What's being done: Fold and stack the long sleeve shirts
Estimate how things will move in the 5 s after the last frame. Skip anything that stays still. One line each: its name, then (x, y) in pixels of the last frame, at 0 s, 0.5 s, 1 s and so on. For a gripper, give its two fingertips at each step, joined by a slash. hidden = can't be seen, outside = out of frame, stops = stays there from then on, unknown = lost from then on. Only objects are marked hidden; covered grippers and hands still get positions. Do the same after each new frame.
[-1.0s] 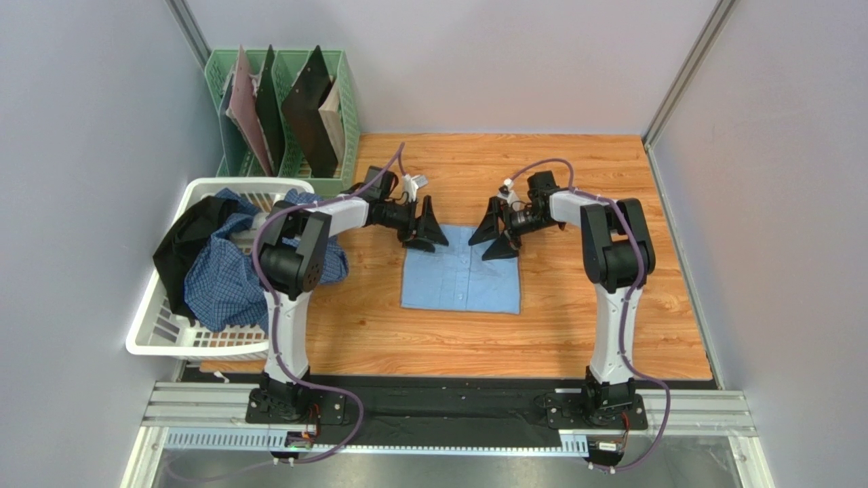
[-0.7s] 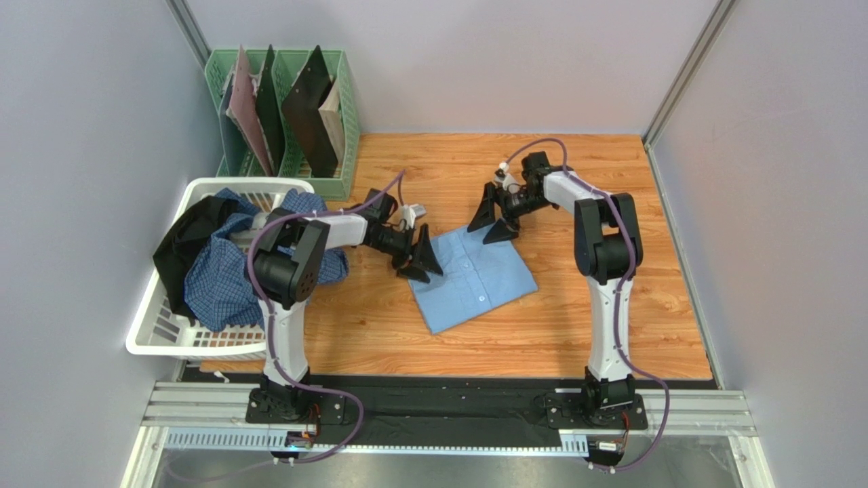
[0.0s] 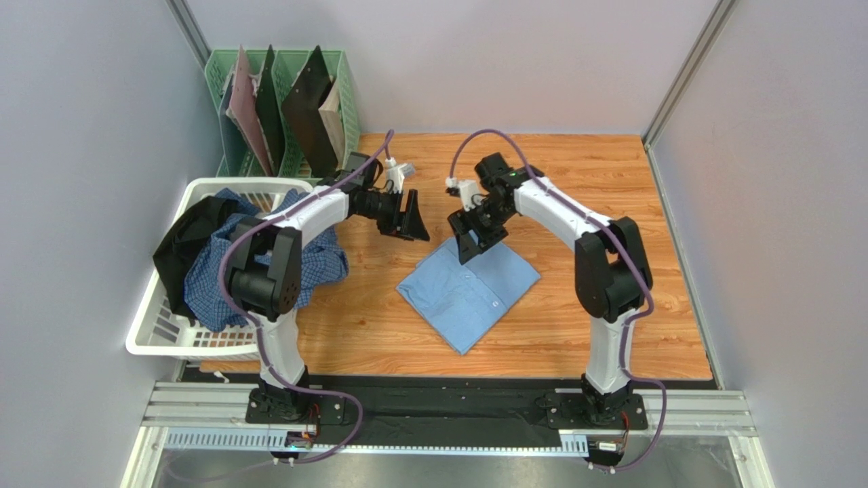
folded light blue shirt: (469, 291) (480, 309) (481, 310) (481, 310) (456, 247) (423, 167) (433, 240) (442, 256) (455, 255) (491, 251) (496, 251)
robot's left gripper: (415, 238)/(429, 238) (409, 273)/(422, 271) (436, 288)/(447, 284) (446, 288)/(453, 284) (438, 252)/(438, 252) (420, 150)/(420, 150) (449, 270)/(449, 279) (416, 229)/(426, 250) (376, 217)/(390, 228) stops
robot's right gripper: (461, 263)/(478, 253) (467, 304)/(475, 286) (471, 309)/(475, 288) (471, 308)/(475, 288) (486, 284)/(502, 270) (526, 261)/(547, 258) (530, 264)/(551, 263) (500, 231)/(514, 229) (456, 281)/(467, 275) (512, 196)/(528, 179) (448, 258)/(461, 245)

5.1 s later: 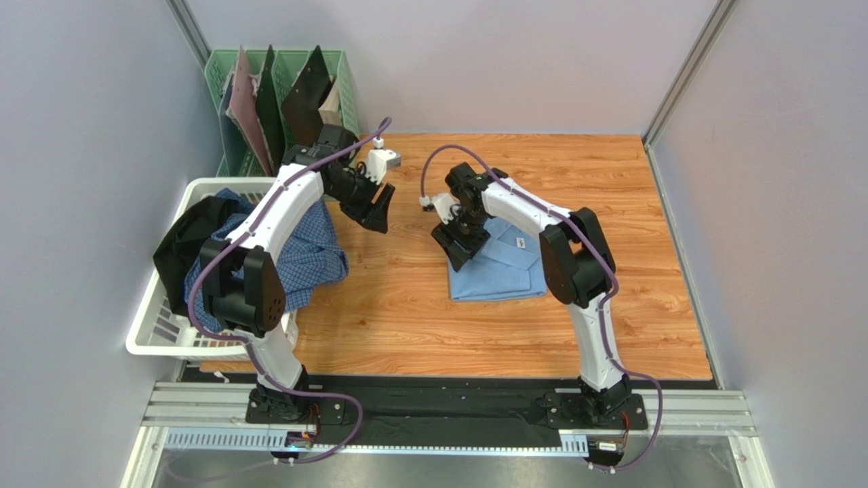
folded light blue shirt: (496, 251) (529, 284) (537, 282) (566, 267) (589, 252) (594, 242) (606, 217) (606, 213) (609, 185) (612, 167) (612, 160)
robot's left gripper: (372, 220)/(387, 231) (379, 221)/(392, 232) (387, 224)/(400, 232) (384, 225)/(398, 234) (384, 223)/(398, 232) (382, 224)/(396, 233) (381, 223)/(395, 233) (377, 219)/(393, 231) (372, 220)/(388, 231) (369, 216)/(386, 227) (369, 186)/(392, 202)
robot's right gripper: (457, 270)/(469, 258) (557, 305)/(565, 285) (534, 287)/(553, 279) (578, 273)/(600, 265) (577, 262)/(608, 261) (587, 272)/(615, 269) (588, 267)/(619, 265) (581, 261)/(614, 264) (586, 216)/(616, 221) (594, 201)/(624, 203) (597, 189)/(631, 189)

